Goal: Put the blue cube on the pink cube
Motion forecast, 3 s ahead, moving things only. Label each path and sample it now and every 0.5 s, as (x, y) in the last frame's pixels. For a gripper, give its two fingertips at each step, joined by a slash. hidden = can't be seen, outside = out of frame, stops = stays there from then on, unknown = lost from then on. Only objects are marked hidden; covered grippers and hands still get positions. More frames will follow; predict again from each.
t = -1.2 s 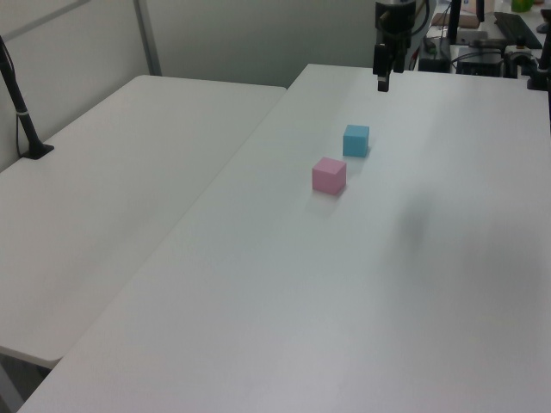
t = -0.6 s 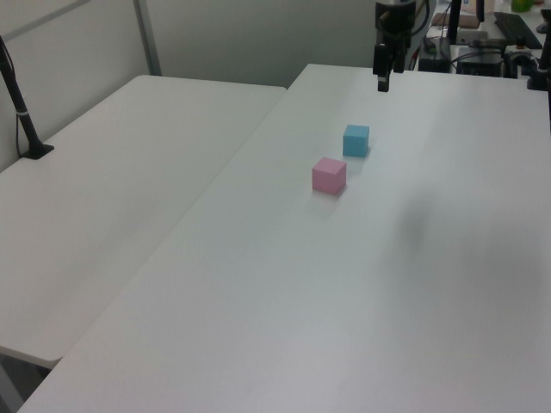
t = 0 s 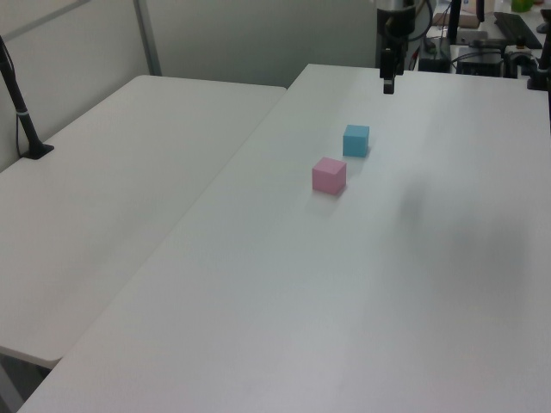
blue cube: (356, 141) (356, 141) (356, 141) (353, 139) (341, 139) (331, 150) (332, 156)
gripper: (398, 76)/(390, 93) (381, 96)/(370, 114) (368, 123)/(357, 141) (358, 130)/(350, 143) (346, 121)/(339, 132) (334, 139)/(326, 152) (335, 127)/(322, 146)

